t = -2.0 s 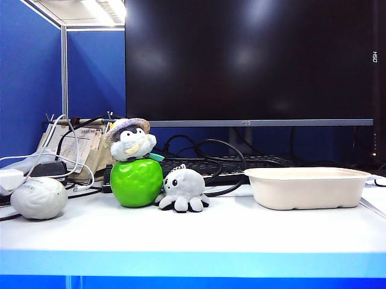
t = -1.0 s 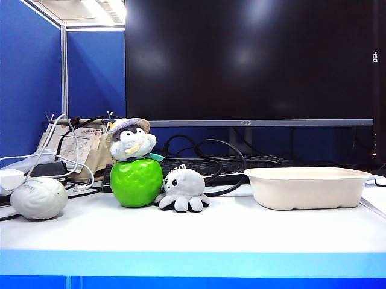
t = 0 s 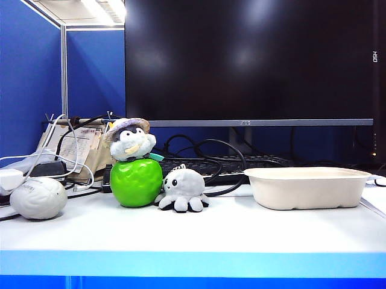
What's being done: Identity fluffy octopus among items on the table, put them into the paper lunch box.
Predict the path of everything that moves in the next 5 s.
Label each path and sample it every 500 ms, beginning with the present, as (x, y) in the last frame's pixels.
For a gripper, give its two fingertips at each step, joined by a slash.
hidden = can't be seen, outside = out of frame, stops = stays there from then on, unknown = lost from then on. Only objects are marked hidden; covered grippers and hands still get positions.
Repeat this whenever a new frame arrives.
left gripper: outside outside outside (47, 61)/(42, 67) (46, 67)/(41, 73) stops
right gripper: outside (327, 28)/(330, 34) (228, 106)/(231, 113) (201, 117)/(209, 125) (191, 127)/(210, 139) (182, 144)/(209, 159) (169, 151)/(203, 169) (164, 143)/(201, 163) (163, 142)/(201, 161) (167, 149)/(207, 164) (169, 172)/(208, 184)

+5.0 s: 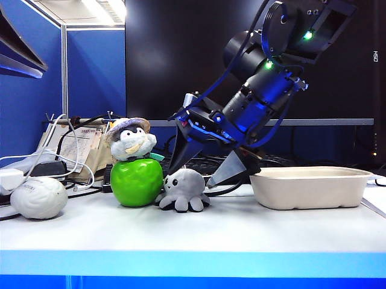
gray plush octopus: (183, 190) (183, 190) (183, 190) (182, 190) (181, 191) (181, 190) (182, 188) (182, 169) (205, 174) (217, 160) (235, 134)
beige paper lunch box: (309, 188) (315, 177) (316, 179) (314, 184) (312, 190) stops
plush penguin with straw hat: (131, 140) (131, 140) (131, 140) (130, 140) (129, 140) (130, 140) (129, 140) (121, 142) (80, 194) (74, 197) (74, 197)
right gripper: (169, 173)/(208, 185) (165, 179)/(206, 191) (164, 178)/(205, 189) (167, 177)/(202, 185) (173, 178)/(198, 183) (180, 179)/(194, 182) (183, 179)/(192, 181) (184, 161)/(193, 162) (205, 167)/(213, 165) (217, 153)/(225, 152) (234, 128)/(242, 127)

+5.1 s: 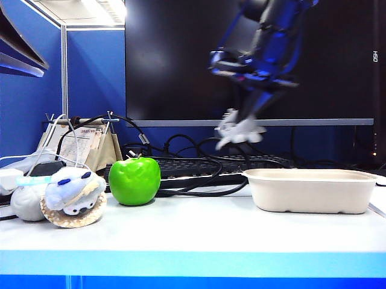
gray plush octopus: (238, 129) (275, 137) (292, 147) (303, 161) (296, 170) (298, 173) stops
left gripper: (48, 67)/(43, 74) (48, 67)/(43, 74) (48, 67)/(43, 74) (48, 67)/(43, 74) (48, 67)/(43, 74) (48, 67)/(43, 74) (48, 67)/(43, 74) (47, 69)/(41, 75) (38, 76)/(33, 82) (32, 68)/(27, 71) (36, 28)/(32, 30)
right gripper: (238, 123)/(245, 123) (272, 130)/(280, 129) (288, 140)/(297, 138) (299, 155)/(307, 152) (289, 163)/(302, 160) (275, 163)/(314, 161) (276, 146)/(310, 145) (280, 93)/(296, 95) outside outside outside

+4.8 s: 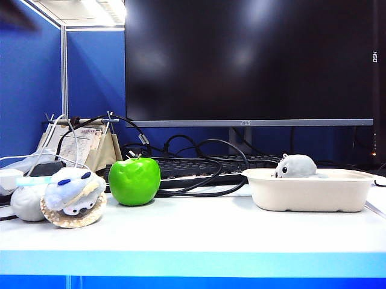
left gripper: (36, 28)/(32, 30) outside (56, 62)/(51, 64) (67, 58)/(61, 59) outside outside outside outside outside outside outside

